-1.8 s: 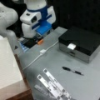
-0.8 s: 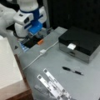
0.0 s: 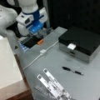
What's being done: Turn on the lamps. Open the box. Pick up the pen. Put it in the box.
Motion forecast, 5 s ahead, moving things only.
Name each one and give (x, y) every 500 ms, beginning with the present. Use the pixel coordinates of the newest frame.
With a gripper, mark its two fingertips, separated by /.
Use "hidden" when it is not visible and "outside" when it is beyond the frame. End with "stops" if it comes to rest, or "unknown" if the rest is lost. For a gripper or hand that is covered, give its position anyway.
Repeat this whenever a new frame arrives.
gripper: (32, 36)/(41, 29) (33, 37)/(42, 31) (33, 37)/(41, 31) (33, 37)/(41, 31) (36, 36)/(39, 33) (36, 37)/(36, 37) (35, 40)/(35, 40) (37, 43)/(37, 43) (38, 46)/(38, 46) (38, 48)/(38, 48) (39, 50)/(39, 50)

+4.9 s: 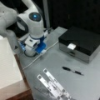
gripper: (39, 50)/(39, 50) (39, 52)/(39, 52) (41, 53)/(41, 53) (42, 54)/(42, 53) (40, 50)/(40, 50) (39, 45)/(39, 45) (38, 42)/(38, 42) (37, 42)/(39, 39) (35, 42)/(42, 36) (37, 40)/(45, 33) (43, 40)/(51, 32)

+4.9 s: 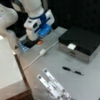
gripper: (41, 40)/(49, 32) (52, 42)/(60, 33) (57, 44)/(65, 36) (62, 50)/(70, 41) (65, 50)/(73, 40) (66, 52)/(73, 41) (67, 52)/(73, 41) (67, 53)/(72, 41) (67, 50)/(72, 39) stops

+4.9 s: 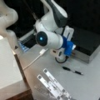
gripper: (68, 50)/(72, 39) (68, 50)/(72, 39) (70, 46)/(71, 43) (71, 45)/(71, 44) (71, 44)/(72, 43) (73, 40)/(73, 39) (76, 35)/(76, 35) (77, 34)/(77, 34) (75, 33)/(75, 33) (74, 37)/(76, 31) (71, 43)/(77, 30)

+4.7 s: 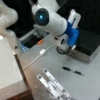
gripper: (72, 39)/(77, 30) (70, 46)/(76, 33) (67, 54)/(72, 42) (65, 56)/(70, 44) (65, 55)/(68, 44) (67, 54)/(70, 42) (68, 52)/(72, 41) (69, 51)/(72, 40) (70, 50)/(72, 41) (71, 45)/(72, 44) (71, 45)/(72, 44)

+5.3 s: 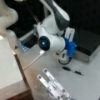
black and gray box with hinged lid: (80, 44) (80, 44) (80, 44) (81, 43) (82, 42) (82, 40) (83, 38) (83, 38) (83, 37) (83, 36) (83, 36)
gripper: (71, 45)/(72, 44) (72, 44)/(73, 43) (74, 41)/(74, 40) (76, 38)/(77, 37) (79, 32)/(79, 31) (82, 24)/(83, 23) (87, 12)/(88, 11) (88, 11)/(89, 9) (90, 9)/(91, 8) (89, 12)/(93, 4) (87, 12)/outside

